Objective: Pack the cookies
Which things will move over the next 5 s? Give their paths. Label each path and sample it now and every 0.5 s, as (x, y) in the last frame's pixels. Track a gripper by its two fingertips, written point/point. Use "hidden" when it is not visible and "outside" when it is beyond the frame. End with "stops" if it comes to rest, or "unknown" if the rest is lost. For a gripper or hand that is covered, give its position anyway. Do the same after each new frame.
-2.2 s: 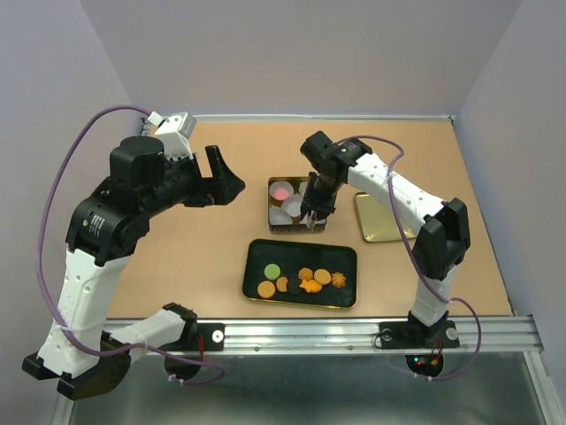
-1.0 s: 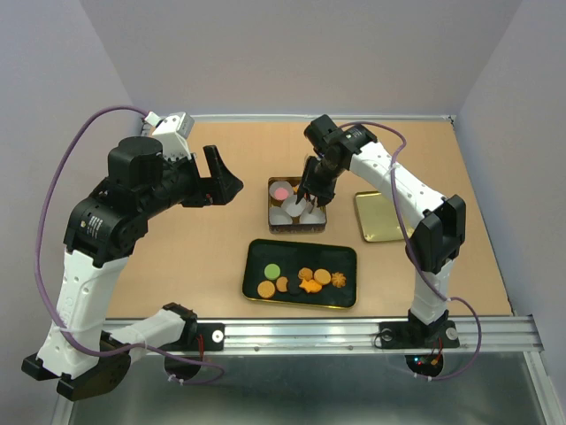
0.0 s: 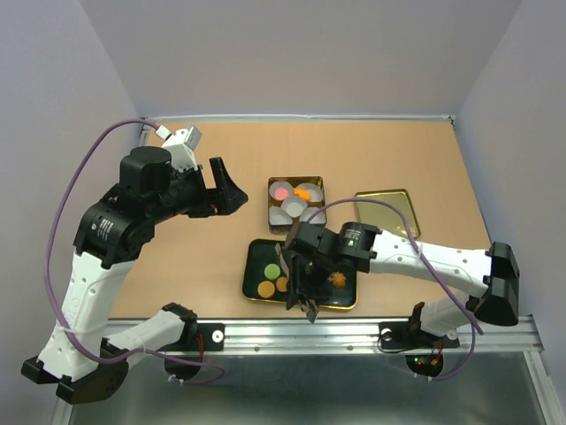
metal tongs: (299, 279) (284, 286) (273, 292) (275, 293) (276, 295) (276, 293) (277, 286) (281, 287) (285, 294) (285, 296) (281, 288)
robot's right gripper: (287, 308)/(300, 309) (271, 325)/(286, 325) (264, 322)/(279, 322) (274, 323)/(289, 322) (269, 324)/(284, 323) (270, 320)/(285, 319) (272, 311)/(287, 310) (274, 312)/(289, 311) (285, 320)/(299, 318) (282, 324)/(296, 323) (283, 327)/(295, 327)

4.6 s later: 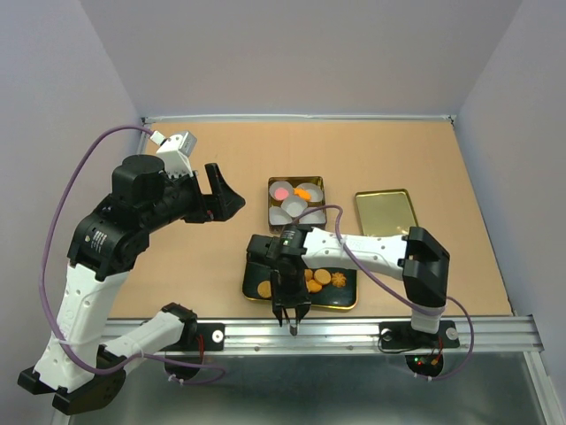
metal tongs: (286, 297) (280, 286) (277, 264) (285, 224) (296, 213) (298, 219) (298, 220) (300, 213) (309, 231) (319, 268) (324, 289)
robot's left gripper: (214, 200)/(244, 200) (214, 200)/(244, 200) (216, 196)/(246, 197) (220, 191)/(251, 193) (219, 194)/(250, 196) (205, 182)/(239, 183) (204, 184)/(238, 185) (204, 184)/(238, 185) (204, 185)/(238, 186) (206, 191)/(239, 192) (208, 197)/(240, 199)
robot's right gripper: (282, 325)/(296, 324) (283, 327)/(295, 327) (262, 291)/(273, 291) (270, 243)/(279, 245) (282, 229)/(292, 232) (290, 239)/(299, 241) (288, 240)/(302, 242) (288, 238)/(302, 241) (295, 246)/(309, 249) (310, 305)/(326, 308) (317, 320)/(332, 324)

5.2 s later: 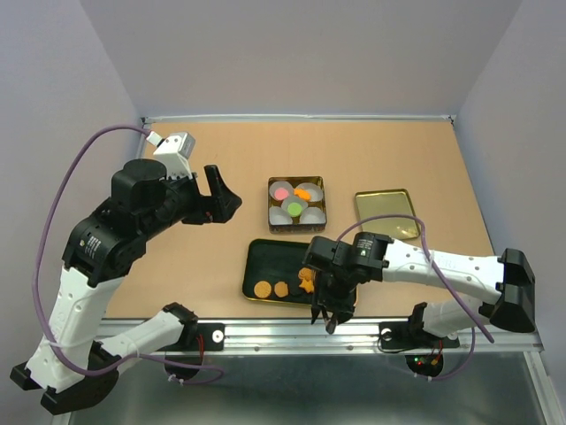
metal tongs: (326, 294) (324, 298) (326, 299) (326, 303) (322, 305) (309, 287) (294, 260) (279, 232) stops
robot's right gripper: (313, 323)/(328, 327) (308, 325)/(323, 330) (312, 328)/(327, 333) (312, 330)/(327, 335) (310, 331)/(322, 335) (299, 317)/(310, 320) (278, 277)/(289, 280) (270, 253)/(280, 255) (270, 256)/(281, 258) (271, 257)/(284, 259) (272, 256)/(286, 258)

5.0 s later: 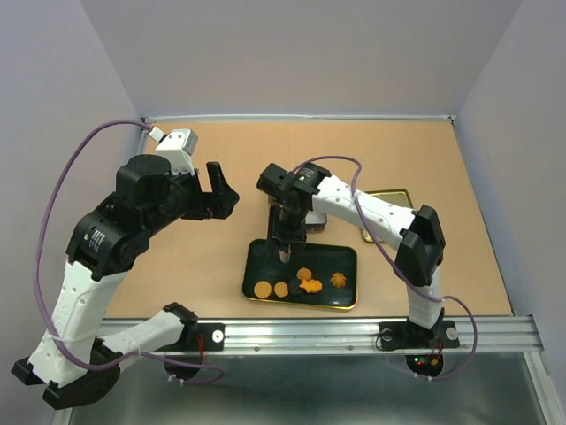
metal tongs: (282, 233) (289, 225) (333, 259) (320, 274) (309, 285) (306, 292) (307, 298) (305, 303) (304, 304) (305, 270) (307, 240)
robot's left gripper: (204, 193)/(238, 195) (204, 193)/(238, 196) (218, 197)/(250, 199) (221, 203)/(251, 203) (218, 205)/(248, 205) (215, 207)/(245, 206) (214, 210)/(244, 208) (213, 210)/(243, 208) (212, 210)/(242, 208) (214, 208)/(244, 207) (214, 205)/(245, 204)
robot's right gripper: (272, 256)/(286, 258) (278, 250)/(293, 253) (317, 281)/(332, 287) (307, 310)/(322, 315) (296, 312)/(311, 316) (293, 321)/(309, 324) (296, 325)/(311, 329) (295, 327)/(310, 330) (296, 328)/(307, 330) (291, 298)/(301, 301) (293, 259)/(302, 262)

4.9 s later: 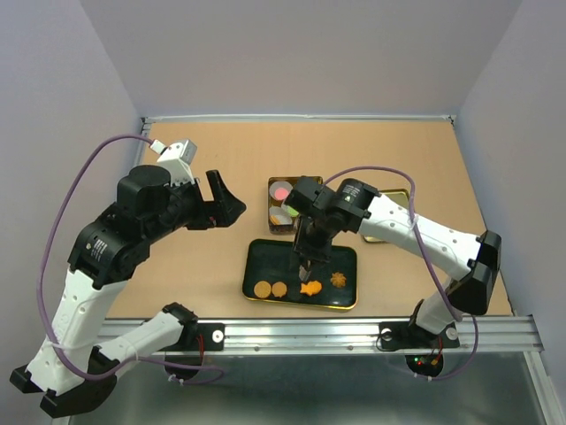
metal tongs: (306, 243) (313, 226) (311, 226) (311, 230) (312, 233) (329, 210) (358, 172) (387, 144) (380, 162) stops
robot's left gripper: (214, 206)/(245, 205) (209, 201)/(241, 202) (208, 201)/(240, 203) (207, 200)/(239, 202) (207, 200)/(239, 202) (209, 200)/(241, 202) (210, 201)/(242, 202) (216, 201)/(248, 197) (219, 194)/(251, 187) (226, 190)/(257, 180) (242, 178)/(273, 169)
robot's right gripper: (293, 265)/(302, 269) (302, 243)/(310, 246) (300, 244)/(308, 246) (300, 248)/(309, 250) (301, 252)/(312, 255) (302, 243)/(314, 247) (327, 182)/(338, 188) (370, 162)/(377, 167) (364, 176)/(373, 184) (359, 171)/(373, 185) (366, 158)/(384, 172)

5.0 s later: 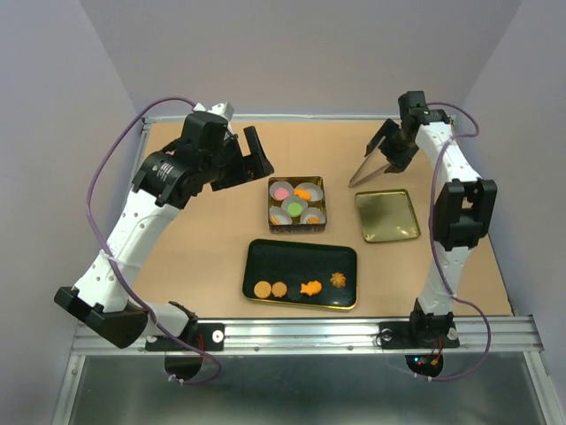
Santa tin lid with gold inside: (387, 215) (387, 215) (387, 215) (388, 215) (392, 219) (393, 211) (381, 173) (355, 124) (330, 75) (329, 78) (326, 83)
robot's left gripper: (242, 178)/(273, 169) (249, 168)/(279, 160) (254, 180)/(283, 168) (245, 187)/(273, 177) (250, 185)/(278, 176) (256, 154)/(285, 146) (258, 130)/(288, 123) (265, 108)/(284, 98) (280, 92)/(281, 82) (283, 97)/(275, 85) (284, 96)/(273, 85)
robot's right gripper: (366, 158)/(384, 172) (363, 211)/(383, 218) (362, 218)/(377, 223) (358, 217)/(371, 220) (365, 217)/(365, 217) (369, 209)/(369, 209) (365, 148)/(365, 148) (348, 78)/(348, 78) (351, 64)/(351, 64) (359, 70)/(359, 70) (356, 76)/(356, 76)

